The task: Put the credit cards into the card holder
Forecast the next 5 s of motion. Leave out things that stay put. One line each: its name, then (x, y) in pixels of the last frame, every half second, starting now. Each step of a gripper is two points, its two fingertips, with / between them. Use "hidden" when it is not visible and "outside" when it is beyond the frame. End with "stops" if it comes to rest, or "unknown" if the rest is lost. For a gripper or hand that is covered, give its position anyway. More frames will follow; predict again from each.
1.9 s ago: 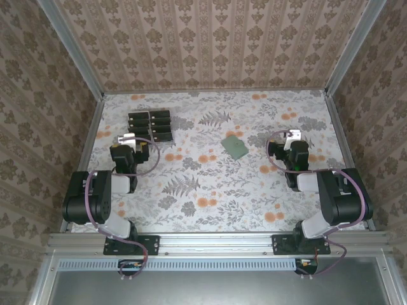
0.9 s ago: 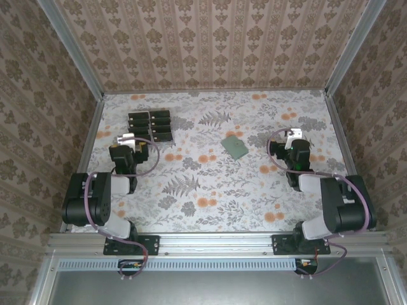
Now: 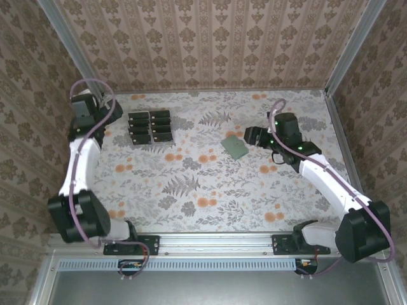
clear card stand with black cards: (151, 127) (151, 127) (151, 127) (153, 127) (169, 130) (177, 133) (182, 135) (184, 136) (184, 136) (188, 133) (191, 131)
robot's left gripper: (92, 118)/(113, 106) (114, 123)/(128, 110) (122, 123)/(133, 109) (130, 120)/(141, 107) (147, 121)/(157, 109) (163, 126)/(173, 115) (150, 122)/(161, 110) (150, 130)/(162, 118) (157, 133)/(168, 121) (166, 133)/(177, 122) (168, 132)/(179, 120)
robot's right gripper: (248, 132)/(265, 135) (237, 144)/(253, 146) (237, 145)/(253, 147) (238, 146)/(255, 148) (243, 147)/(260, 150) (245, 149)/(262, 152) (238, 144)/(253, 146) (211, 147)/(227, 147) (204, 156)/(219, 155) (209, 144)/(223, 145) (216, 140)/(230, 140)

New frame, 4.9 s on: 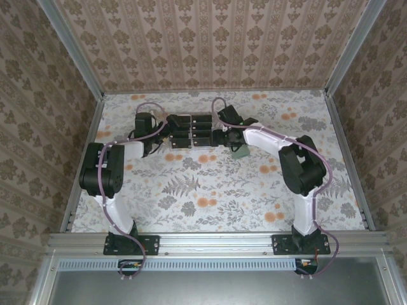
green card holder wallet: (238, 147) (238, 147) (235, 153) (232, 163) (211, 188) (211, 188) (211, 188) (210, 184) (214, 176) (211, 170) (208, 161)
robot's left gripper: (168, 132)/(179, 121) (149, 131)/(160, 118) (147, 136)/(159, 123) (151, 144)/(163, 132) (163, 158)/(177, 147) (172, 168)/(187, 158) (174, 169)/(190, 159) (178, 170)/(194, 160) (183, 169)/(198, 160) (189, 160)/(201, 149) (197, 149)/(203, 136)
robot's right gripper: (214, 141)/(229, 142) (235, 136)/(249, 138) (237, 146)/(242, 146) (238, 157)/(238, 157) (214, 176)/(224, 178) (211, 182)/(224, 180) (213, 189)/(225, 187) (219, 186)/(219, 186) (218, 178)/(218, 178) (215, 171)/(215, 171) (209, 156)/(209, 156)

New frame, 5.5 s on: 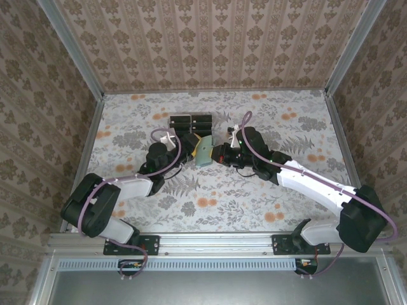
green card holder wallet: (205, 151) (206, 151) (207, 153) (205, 157) (203, 159) (202, 160) (205, 164) (214, 178) (221, 183) (227, 181) (232, 181)
robot's left gripper: (199, 143)/(201, 137) (202, 143)/(203, 138) (203, 139)/(203, 139) (202, 143)/(202, 143) (199, 144)/(199, 144) (198, 144)/(198, 144) (198, 145)/(198, 145) (193, 153)/(197, 150) (185, 165)/(197, 160) (186, 167)/(199, 162) (191, 169)/(205, 165)
robot's right gripper: (211, 154)/(211, 154) (211, 154)/(211, 154) (213, 155)/(221, 158) (211, 154)/(224, 154) (201, 159)/(215, 158) (204, 157)/(210, 156) (216, 159)/(216, 159) (218, 162)/(218, 162) (215, 167)/(215, 167) (241, 178)/(241, 178) (239, 178)/(245, 178)

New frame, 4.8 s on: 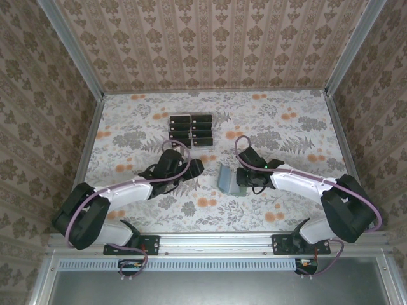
green card holder wallet: (232, 181) (231, 181) (231, 181) (231, 181) (231, 181) (225, 179) (223, 184) (218, 187) (215, 185) stops
robot's left gripper: (188, 171)/(201, 166) (198, 167)/(211, 163) (210, 167)/(218, 165) (216, 167)/(220, 166) (219, 167)/(219, 167) (215, 161)/(215, 161) (214, 167)/(214, 167) (205, 172)/(205, 172) (199, 172)/(199, 172) (188, 175)/(194, 174) (186, 177)/(192, 177)
robot's right gripper: (240, 179)/(244, 179) (240, 179)/(244, 179) (242, 180)/(246, 181) (243, 181)/(247, 181) (242, 181)/(247, 181) (234, 175)/(248, 177) (231, 174)/(245, 176) (227, 175)/(234, 177) (218, 181)/(223, 182) (217, 182)/(226, 183) (216, 177)/(227, 179)

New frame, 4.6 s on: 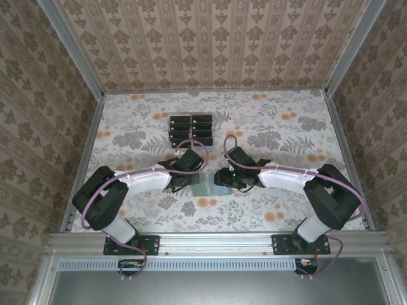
robot's right gripper: (217, 181)/(226, 182) (216, 178)/(227, 179) (215, 180)/(226, 181) (210, 176)/(222, 177) (210, 181)/(222, 181) (220, 178)/(232, 178) (228, 186)/(240, 187) (227, 183)/(238, 184) (224, 179)/(235, 180) (229, 181)/(239, 182) (227, 178)/(238, 180)

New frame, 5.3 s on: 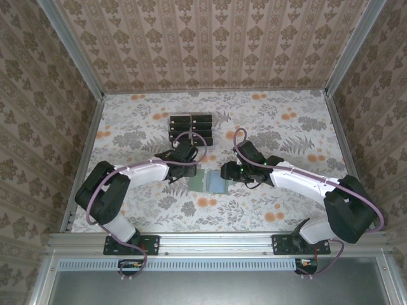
robot's left gripper: (181, 168)/(191, 168) (180, 163)/(191, 163) (181, 177)/(190, 177) (182, 179)/(191, 179) (182, 179)/(191, 179) (182, 179)/(191, 179) (177, 177)/(186, 175) (175, 177)/(186, 175) (182, 175)/(193, 175) (181, 178)/(192, 178) (181, 180)/(191, 180)
robot's right gripper: (223, 174)/(233, 175) (213, 175)/(223, 176) (213, 179)/(223, 180) (212, 180)/(223, 180) (205, 176)/(215, 178) (201, 173)/(211, 176) (192, 169)/(201, 172) (196, 171)/(206, 173) (208, 173)/(219, 173) (209, 175)/(220, 174) (211, 180)/(222, 179)

